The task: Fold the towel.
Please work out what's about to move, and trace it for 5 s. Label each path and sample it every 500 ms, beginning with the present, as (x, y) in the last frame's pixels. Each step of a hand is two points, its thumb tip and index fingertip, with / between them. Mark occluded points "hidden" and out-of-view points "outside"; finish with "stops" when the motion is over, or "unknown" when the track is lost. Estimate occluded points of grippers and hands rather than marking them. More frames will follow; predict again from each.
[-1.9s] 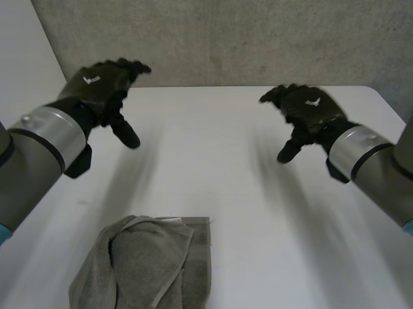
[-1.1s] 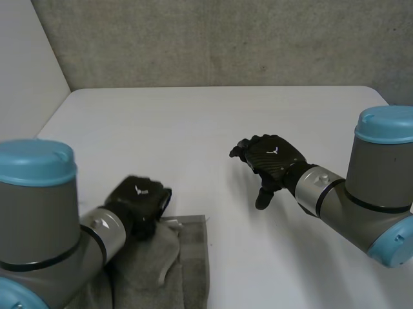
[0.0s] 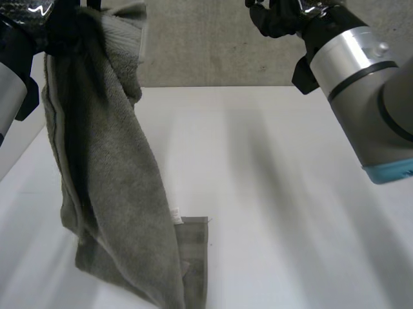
gray towel: (119, 173) (124, 173) (126, 162) (172, 111) (204, 196) (207, 196) (208, 196) (209, 195) (214, 189) (217, 128) (210, 122)
left robot hand: (77, 35)/(94, 13) (92, 44)/(114, 15) (102, 54)/(122, 27) (101, 59)/(109, 41) (128, 172)/(134, 153) (132, 180)/(142, 146) (146, 191)/(173, 148) (149, 183)/(169, 159) (122, 167)/(135, 154) (91, 81)/(101, 67) (95, 98)/(100, 84)
right robot hand: (263, 29)/(249, 5) (191, 206)/(170, 166) (173, 226)/(157, 206) (258, 91)/(248, 69) (257, 202)/(242, 180) (290, 211)/(271, 174) (310, 219)/(295, 185) (311, 187)/(302, 168) (340, 177)/(328, 164) (355, 77)/(346, 67) (319, 95)/(310, 85)

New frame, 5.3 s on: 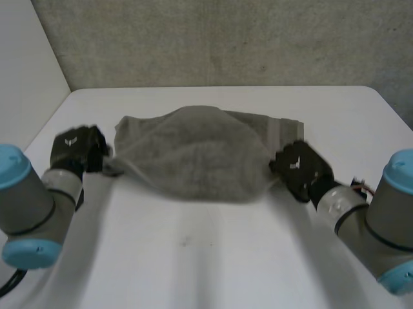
gray towel: (203, 153) (205, 157) (207, 161) (208, 163) (208, 165) (208, 167) (208, 167) (208, 167) (209, 165) (227, 176) (232, 178)
left robot hand: (106, 167)/(108, 154) (112, 174)/(124, 148) (118, 181)/(141, 141) (114, 195)/(140, 153) (105, 214)/(127, 177) (95, 232)/(114, 201) (99, 226)/(114, 201) (97, 226)/(114, 199) (98, 211)/(108, 193) (91, 210)/(100, 195) (101, 180)/(109, 167)
right robot hand: (284, 180)/(272, 169) (297, 182)/(285, 168) (311, 184)/(298, 167) (320, 184)/(307, 165) (327, 182)/(313, 163) (333, 181)/(320, 161) (330, 184)/(317, 164) (330, 184)/(317, 166) (330, 184)/(317, 165) (364, 194)/(349, 178) (348, 167)/(337, 154)

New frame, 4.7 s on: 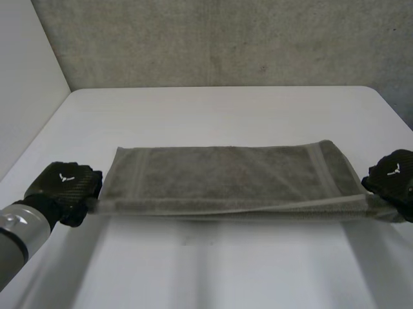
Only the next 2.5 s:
gray towel: (236, 182) (229, 174) (229, 174) (247, 176) (250, 175) (232, 171)
left robot hand: (87, 209)/(96, 196) (111, 161)/(118, 147) (108, 153)/(123, 100) (111, 174)/(125, 117) (113, 186)/(126, 128) (112, 186)/(125, 128)
right robot hand: (381, 198)/(365, 184) (326, 146)/(318, 133) (346, 148)/(328, 109) (381, 162)/(369, 134) (337, 165)/(326, 147) (205, 154)/(192, 142)

